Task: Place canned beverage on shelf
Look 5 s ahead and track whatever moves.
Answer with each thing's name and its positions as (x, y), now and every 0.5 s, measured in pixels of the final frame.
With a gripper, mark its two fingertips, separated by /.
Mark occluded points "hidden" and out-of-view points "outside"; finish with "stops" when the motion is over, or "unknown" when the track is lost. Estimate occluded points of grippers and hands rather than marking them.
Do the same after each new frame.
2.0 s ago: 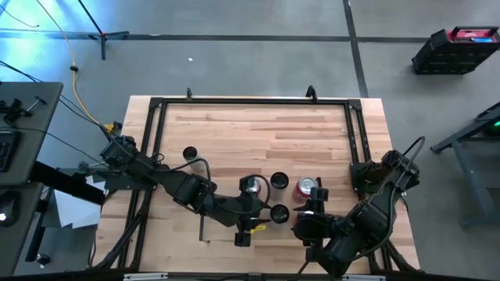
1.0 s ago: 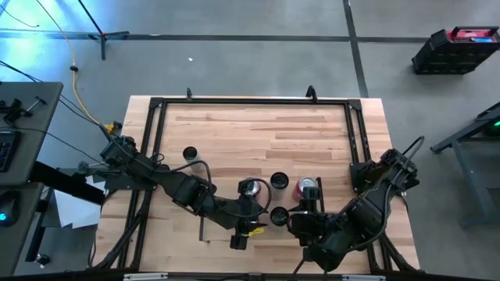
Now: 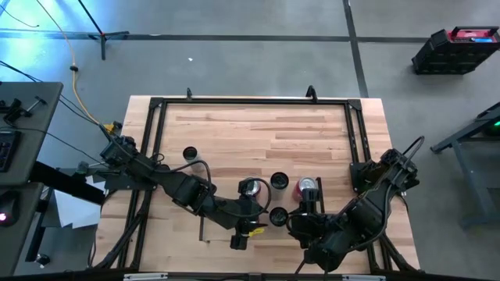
robot's left gripper: (269, 213)/(268, 224) (258, 213)/(256, 225) (202, 212)/(199, 225) (184, 179)/(185, 190) (175, 137)/(180, 145) (164, 123)/(173, 136) (175, 124)/(176, 142) (191, 136)/(190, 152) (190, 141)/(188, 157) (192, 145)/(189, 161) (194, 145)/(191, 161)
robot's right gripper: (289, 231)/(289, 214) (297, 228)/(297, 211) (290, 194)/(294, 175) (275, 158)/(282, 141) (278, 169)/(285, 153) (267, 203)/(273, 186) (278, 204)/(285, 187) (298, 206)/(305, 188) (301, 200)/(309, 183) (298, 198)/(306, 181) (297, 199)/(304, 182)

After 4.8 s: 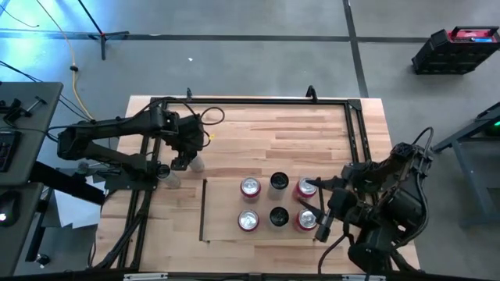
clear bottle with black cap: (194, 159) (194, 159) (194, 159) (194, 159) (193, 159) (191, 155) (188, 155) (201, 172) (204, 193) (207, 189) (210, 185)
robot's left gripper: (194, 145)/(191, 161) (192, 149)/(189, 164) (196, 148)/(193, 163) (193, 149)/(191, 163) (193, 149)/(190, 163) (189, 145)/(190, 157) (180, 143)/(185, 154) (191, 158)/(193, 168) (196, 173)/(193, 186) (203, 169)/(205, 183) (202, 172)/(207, 185)
robot's right gripper: (297, 198)/(305, 181) (296, 200)/(304, 184) (296, 200)/(304, 184) (296, 202)/(303, 185) (296, 202)/(303, 185) (295, 199)/(302, 182) (287, 188)/(295, 172) (297, 183)/(304, 167) (308, 198)/(313, 181) (314, 211)/(319, 193) (308, 222)/(312, 204)

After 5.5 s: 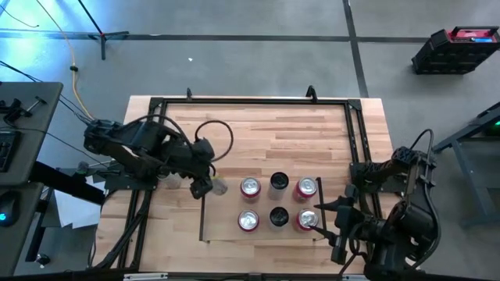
robot's left gripper: (204, 168)/(211, 181) (209, 173)/(216, 186) (209, 173)/(216, 187) (209, 174)/(216, 188) (209, 174)/(216, 189) (209, 173)/(216, 190) (214, 173)/(220, 190) (219, 170)/(225, 188) (222, 164)/(228, 182) (228, 157)/(233, 176) (208, 135)/(212, 156)

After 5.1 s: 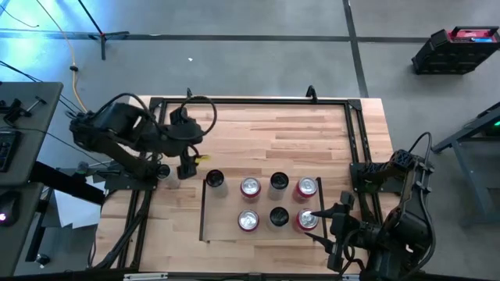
robot's left gripper: (206, 134)/(210, 155) (211, 131)/(215, 151) (221, 144)/(222, 162) (222, 149)/(221, 168) (222, 151)/(221, 169) (223, 151)/(221, 169) (223, 151)/(221, 170) (207, 126)/(209, 145) (190, 130)/(190, 149) (188, 151)/(180, 171) (185, 146)/(179, 166)
robot's right gripper: (305, 231)/(310, 214) (305, 231)/(310, 214) (305, 232)/(309, 214) (305, 232)/(309, 214) (304, 229)/(309, 211) (303, 227)/(308, 210) (303, 227)/(307, 210) (304, 197)/(312, 180) (311, 189)/(320, 172) (306, 195)/(315, 179) (307, 185)/(317, 169)

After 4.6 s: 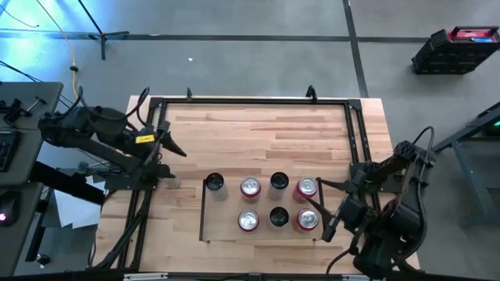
robot's left gripper: (187, 155)/(178, 175) (182, 140)/(180, 159) (166, 144)/(171, 160) (159, 148)/(164, 163) (157, 153)/(164, 169) (159, 157)/(166, 173) (164, 160)/(169, 177) (163, 160)/(170, 176) (163, 163)/(171, 177) (166, 161)/(171, 178) (168, 165)/(171, 182)
robot's right gripper: (306, 195)/(314, 179) (312, 179)/(321, 163) (319, 182)/(325, 165) (315, 187)/(321, 171) (314, 190)/(320, 175) stops

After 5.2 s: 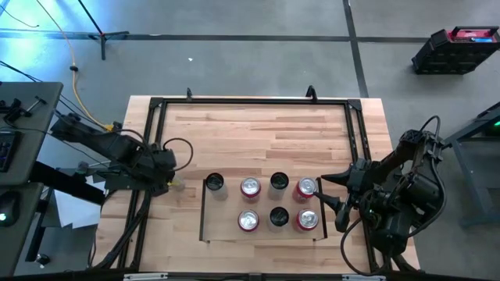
clear bottle with black cap: (172, 179) (172, 179) (172, 179) (172, 185) (167, 197) (165, 198) (175, 207) (186, 220) (198, 225) (208, 223) (212, 219)
robot's left gripper: (169, 166)/(172, 183) (171, 166)/(174, 183) (171, 169)/(173, 183) (172, 175)/(172, 188) (167, 183)/(161, 197) (163, 183)/(153, 199) (169, 192)/(159, 209) (183, 212)/(175, 230) (198, 212)/(194, 231) (208, 211)/(206, 229) (210, 206)/(209, 223)
robot's right gripper: (314, 192)/(320, 177) (313, 192)/(320, 178) (313, 192)/(320, 178) (313, 195)/(319, 181) (312, 190)/(318, 175) (315, 155)/(325, 139) (316, 157)/(325, 141) (311, 173)/(318, 158) (310, 176)/(318, 163) stops

